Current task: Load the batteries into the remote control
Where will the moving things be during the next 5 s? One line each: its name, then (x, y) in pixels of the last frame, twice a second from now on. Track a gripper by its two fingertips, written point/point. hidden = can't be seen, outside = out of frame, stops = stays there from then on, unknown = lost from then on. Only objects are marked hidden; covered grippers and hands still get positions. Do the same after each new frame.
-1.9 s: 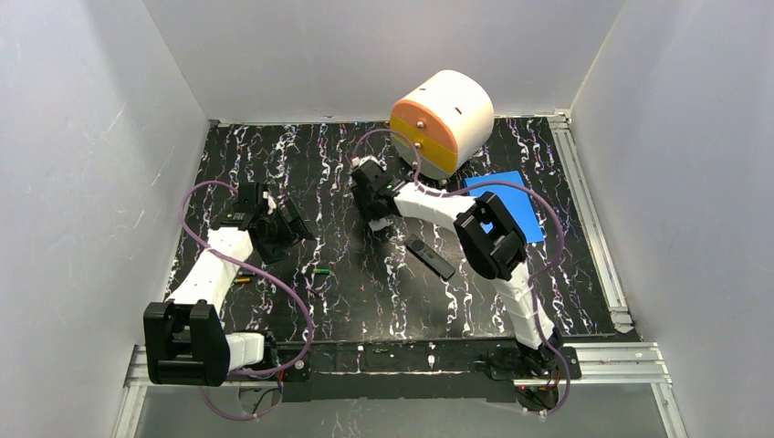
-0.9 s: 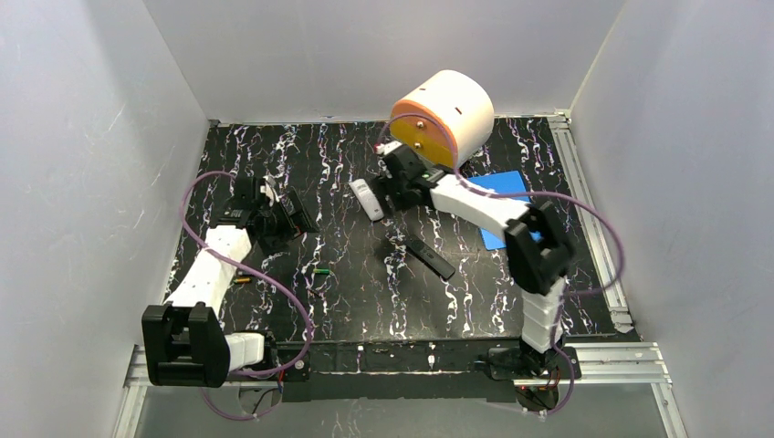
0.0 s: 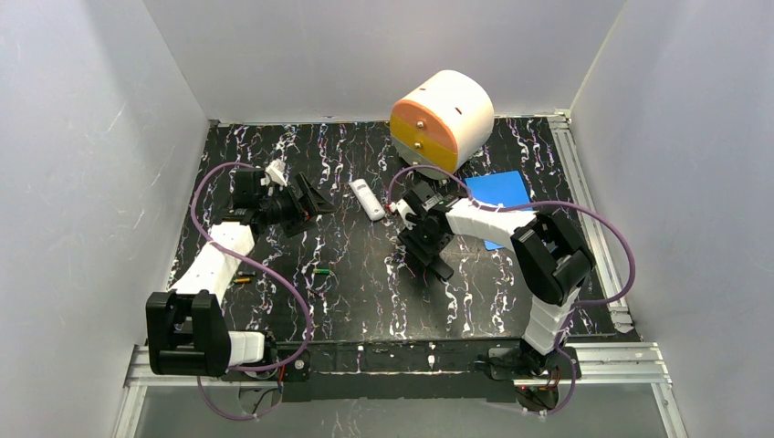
black remote control: (429, 256) (428, 254) (376, 203) (357, 197) (354, 201) (350, 198) (343, 195) (342, 184) (348, 139) (339, 155) (337, 159)
black battery cover: hidden hidden (364, 208) (363, 215) (362, 219) (360, 214) (356, 211) (356, 200) (358, 159) (350, 173) (348, 176)
robot's left gripper: (317, 223)/(335, 207) (318, 224)/(337, 207) (331, 201)/(342, 185) (346, 177)/(352, 167) (353, 172)/(354, 167) (343, 170)/(346, 163) (333, 177)/(338, 169) (328, 183)/(339, 166) (334, 157)/(341, 142) (342, 145)/(344, 137) (344, 145)/(344, 143)
robot's right gripper: (422, 265)/(436, 251) (423, 258)/(433, 250) (367, 200)/(373, 200) (352, 189)/(350, 193) (349, 193)/(348, 198) (345, 187)/(360, 183) (349, 220)/(360, 212) (345, 216)/(349, 213) (351, 168)/(353, 168) (342, 185)/(342, 185) (341, 185)/(341, 186)

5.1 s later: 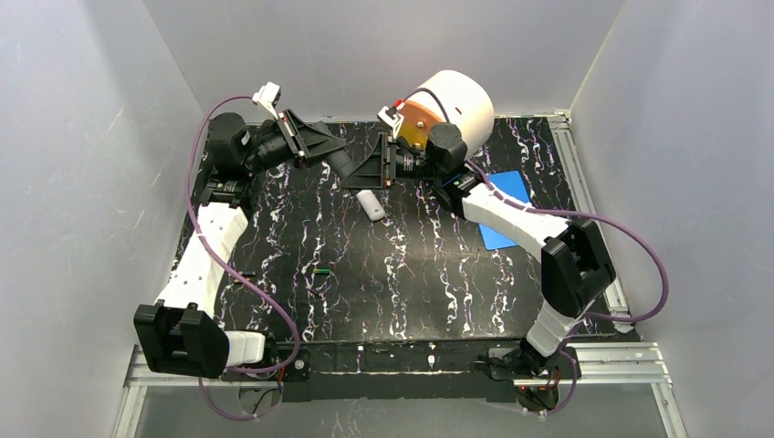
robot's left gripper: (344, 144)/(344, 142) (334, 135)/(335, 133) stops
robot's right gripper: (341, 182)/(343, 184) (340, 159)/(343, 165) (337, 154)/(339, 159) (345, 153)/(345, 155) (347, 153)/(347, 156) (347, 152)/(349, 160) (347, 154)/(351, 168) (354, 159)/(358, 168) stops

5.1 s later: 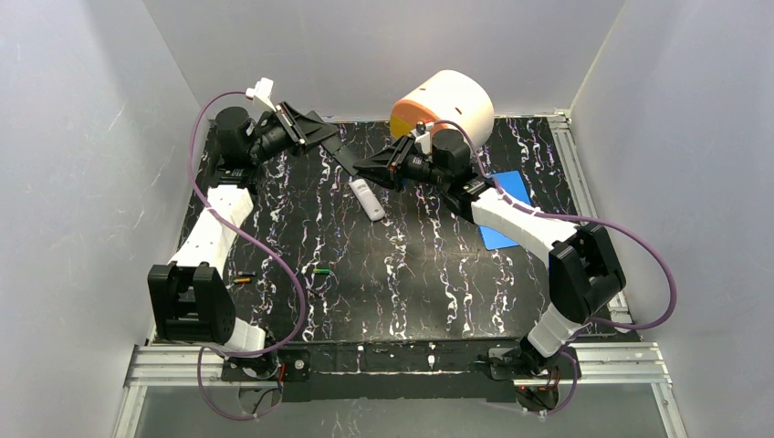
black remote control: (334, 144) (333, 146) (330, 149) (330, 156) (331, 175) (329, 183) (331, 186) (329, 186) (333, 185) (333, 173) (324, 169)
black battery cover: (352, 165) (348, 165) (345, 166) (371, 156) (430, 200) (428, 253) stops
robot's left gripper: (334, 130)/(335, 128) (335, 133)/(335, 132) (333, 137)/(334, 136) (334, 140)/(335, 139) (335, 162)/(336, 161) (335, 169)/(336, 168) (336, 174)/(336, 173) (337, 172)/(337, 171) (343, 174)/(343, 173) (342, 159)/(342, 158) (339, 153)/(339, 153)
robot's right gripper: (356, 163)/(357, 169) (356, 159)/(357, 167) (354, 164)/(354, 165) (378, 152)/(378, 152) (425, 204)/(426, 205) (434, 249)/(436, 252) (443, 237)/(456, 253) (377, 188)/(393, 187) (337, 204)/(341, 199) (332, 185)/(332, 185) (336, 186)/(339, 185)

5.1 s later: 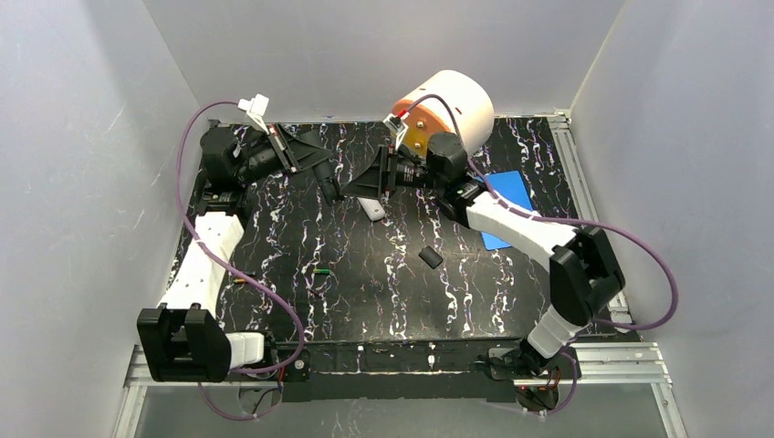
black remote control: (322, 168) (278, 194) (261, 207) (254, 214) (254, 214) (265, 209) (302, 192) (327, 175) (351, 158) stops
dark battery: (316, 292) (316, 292) hidden hidden hidden hidden hidden hidden (359, 180) stops
robot's left gripper: (330, 152)/(330, 152) (280, 184)/(282, 183) (251, 201)/(253, 200) (249, 204)/(251, 203) (249, 204)/(251, 203) (258, 201)/(260, 200) (316, 179)/(317, 178) (354, 156)/(355, 156) (357, 145)/(357, 144) stops
robot's right gripper: (341, 190)/(348, 187) (328, 266)/(345, 250) (310, 291)/(325, 271) (307, 294)/(315, 284) (314, 290)/(316, 287) (325, 284)/(327, 281) (357, 203)/(360, 202) (359, 173)/(362, 172) stops

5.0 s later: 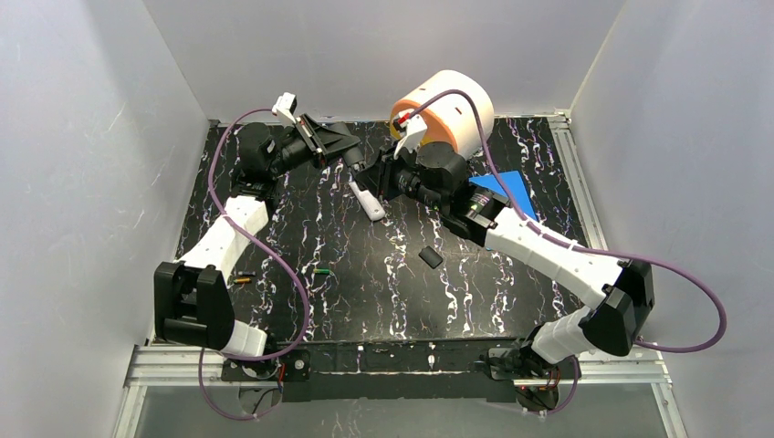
black remote control: (352, 156) (353, 154) (353, 147) (354, 141) (354, 133) stops
dark battery: (362, 177) (363, 174) (363, 169) (364, 161) (365, 152) (364, 150) hidden hidden hidden hidden (364, 151)
robot's left gripper: (359, 142)/(359, 140) (359, 140)/(359, 138) (358, 135)/(358, 134) (358, 125)/(358, 124) (357, 117)/(357, 115) stops
robot's right gripper: (357, 175)/(362, 172) (352, 175)/(366, 169) (353, 167)/(375, 160) (379, 137)/(406, 142) (378, 128)/(391, 145) (359, 137)/(371, 156) (350, 136)/(359, 154) (352, 134)/(356, 149) (350, 140)/(353, 150) (349, 138)/(354, 152) (365, 130)/(371, 145)

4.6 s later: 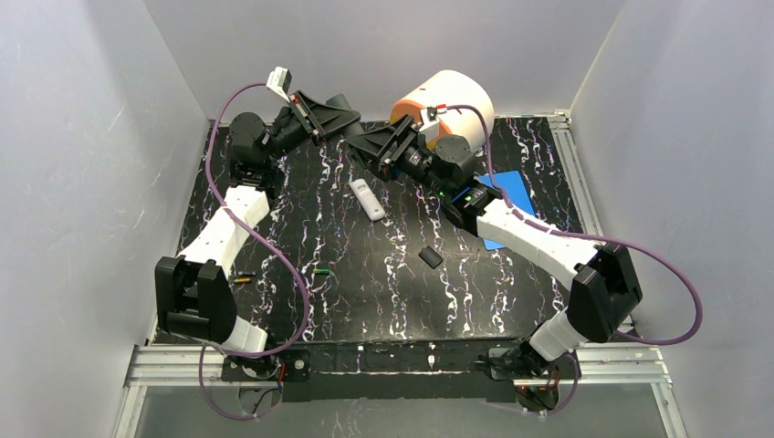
black remote control: (353, 128) (354, 129) (354, 129) (353, 129) (353, 130) (353, 132) (351, 192) (349, 242) (347, 248) (340, 243) (323, 229)
dark battery: hidden (364, 151) (363, 151) (363, 151) (362, 152) (362, 152) (358, 211) (354, 259) hidden hidden hidden
robot's left gripper: (358, 115)/(358, 114) (358, 115)/(357, 114) (357, 115)/(357, 114) (357, 115)/(357, 114) (357, 115)/(357, 114) (357, 116)/(357, 115) (359, 175)/(360, 174) (355, 244)/(357, 243) (343, 245)/(345, 245) (341, 239)/(343, 238) (318, 211)/(320, 210)
robot's right gripper: (349, 137)/(355, 153) (373, 129)/(380, 142) (376, 149)/(384, 151) (372, 151)/(380, 151) (370, 155)/(381, 151) (369, 156)/(379, 152) (373, 184)/(394, 180) (391, 240)/(410, 239) (378, 260)/(398, 258) (374, 270)/(394, 267) (383, 286)/(398, 285)

